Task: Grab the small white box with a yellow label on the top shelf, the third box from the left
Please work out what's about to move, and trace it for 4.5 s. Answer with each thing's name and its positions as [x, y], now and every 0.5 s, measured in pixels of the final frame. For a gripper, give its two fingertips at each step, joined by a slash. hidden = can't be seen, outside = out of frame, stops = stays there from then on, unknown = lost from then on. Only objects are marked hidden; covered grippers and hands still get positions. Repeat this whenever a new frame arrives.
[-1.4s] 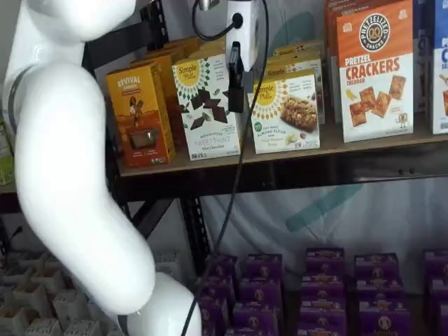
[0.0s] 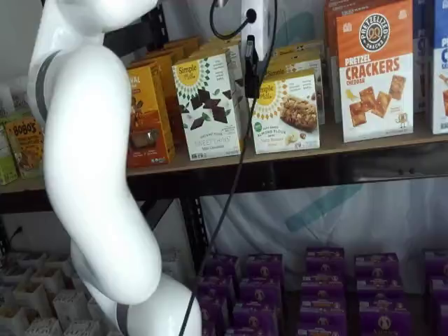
white and yellow almond flour bars box: [283, 113] [283, 113] [283, 113] [283, 113] [283, 113] [283, 113] [283, 114] [281, 115] [269, 118] [265, 121]
robot gripper: [252, 97]/[261, 81] [265, 104]/[273, 87] [269, 108]/[277, 92] [268, 111]/[276, 95] [268, 114]/[275, 98] [268, 115]/[274, 100] [268, 115]/[273, 102] [265, 115]/[271, 104] [253, 116]/[259, 105] [249, 120]/[255, 108]

